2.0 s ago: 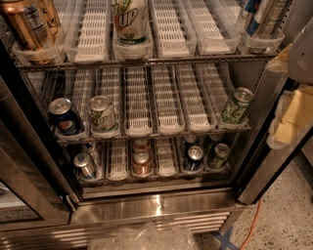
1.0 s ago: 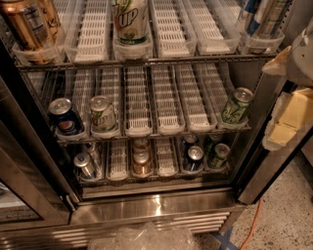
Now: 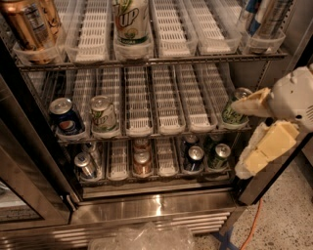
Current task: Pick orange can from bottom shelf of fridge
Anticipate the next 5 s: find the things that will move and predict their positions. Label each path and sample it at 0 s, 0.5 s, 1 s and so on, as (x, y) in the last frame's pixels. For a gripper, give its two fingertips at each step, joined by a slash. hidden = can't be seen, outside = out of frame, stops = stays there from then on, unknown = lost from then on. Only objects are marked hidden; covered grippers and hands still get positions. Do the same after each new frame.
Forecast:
robot gripper: (232, 105)/(240, 175) (223, 103)/(230, 173) (220, 107)/(227, 176) (206, 129)/(205, 195) (202, 136)/(200, 203) (175, 144)/(174, 216) (163, 147)/(162, 222) (158, 148)/(146, 224) (157, 143)/(137, 219) (154, 144)/(130, 219) (145, 145)/(109, 217)

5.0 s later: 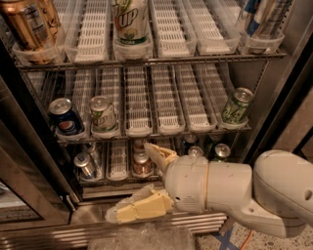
robot gripper: (145, 145)/(109, 217) (145, 139)/(104, 209) (148, 138)/(100, 205) (151, 135)/(99, 198) (151, 137)/(99, 202) (150, 162)/(95, 229) (148, 185)/(91, 248) (155, 187)/(97, 247) (164, 189)/(108, 243) (171, 191)/(116, 240) (170, 192)/(117, 238)

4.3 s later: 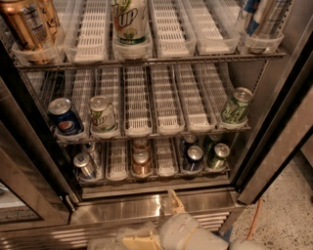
robot gripper: (171, 191)/(115, 240) (170, 192)/(117, 238) (170, 193)/(118, 237) (171, 193)/(120, 234) (183, 187)/(129, 218) (181, 182)/(126, 215) (178, 185)/(123, 214) (176, 189)/(123, 213) (177, 189)/(124, 212) (167, 186)/(115, 205) (163, 185)/(111, 202)

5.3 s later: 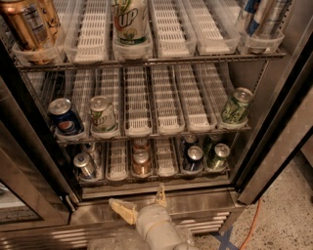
robot gripper: (161, 184)/(110, 201) (162, 180)/(110, 193) (162, 175)/(111, 185) (161, 172)/(111, 181) (165, 167)/(118, 172) (163, 164)/(116, 170) (163, 160)/(116, 165) (162, 157)/(120, 160) (158, 155)/(126, 157) (157, 155)/(128, 157) (156, 155)/(130, 157)

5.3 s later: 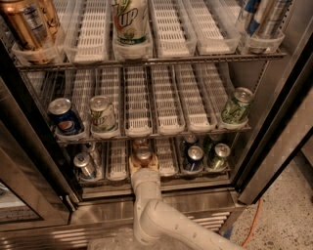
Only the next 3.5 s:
orange can: (143, 158) (143, 163) (143, 164) (142, 164) (142, 165) (141, 171) (141, 184) (141, 184)
orange can: (141, 148) (141, 148) (141, 148) (141, 149) (141, 150) (141, 153) (141, 163) (141, 163)
robot gripper: (155, 155)/(131, 157) (155, 158)/(131, 160) (154, 159)/(130, 161) (154, 159)/(130, 161) (154, 160)/(129, 162) (154, 164)/(129, 167) (154, 177)/(129, 181) (154, 177)/(129, 181)

